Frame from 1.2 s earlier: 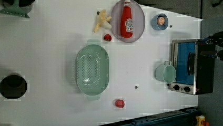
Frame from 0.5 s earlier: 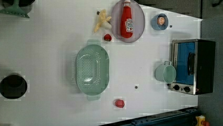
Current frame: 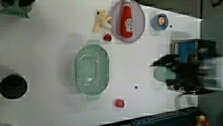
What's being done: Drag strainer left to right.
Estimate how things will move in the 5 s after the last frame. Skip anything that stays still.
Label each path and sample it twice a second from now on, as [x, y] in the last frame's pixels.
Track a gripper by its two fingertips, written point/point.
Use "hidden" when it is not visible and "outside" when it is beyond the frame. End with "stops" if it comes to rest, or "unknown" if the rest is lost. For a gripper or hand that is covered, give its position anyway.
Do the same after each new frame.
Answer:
green oval strainer: [92, 70] [92, 70] [92, 70] [92, 70] [94, 69] [101, 68] [111, 68] [123, 70] [134, 67] [144, 66] [150, 65]
black robot gripper: [150, 66]/[166, 81] [118, 64]/[129, 82] [101, 64]/[108, 81] [95, 63]/[100, 80] [96, 62]/[99, 78] [106, 59]/[107, 75] [116, 60]/[117, 76] [125, 63]/[126, 78] [134, 61]/[135, 75] [143, 60]/[144, 74] [149, 60]/[151, 73]

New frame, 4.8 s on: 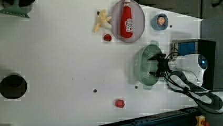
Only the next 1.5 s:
black robot gripper: [148, 60]/[149, 73] [151, 60]/[153, 73] [178, 50]/[182, 67] outside

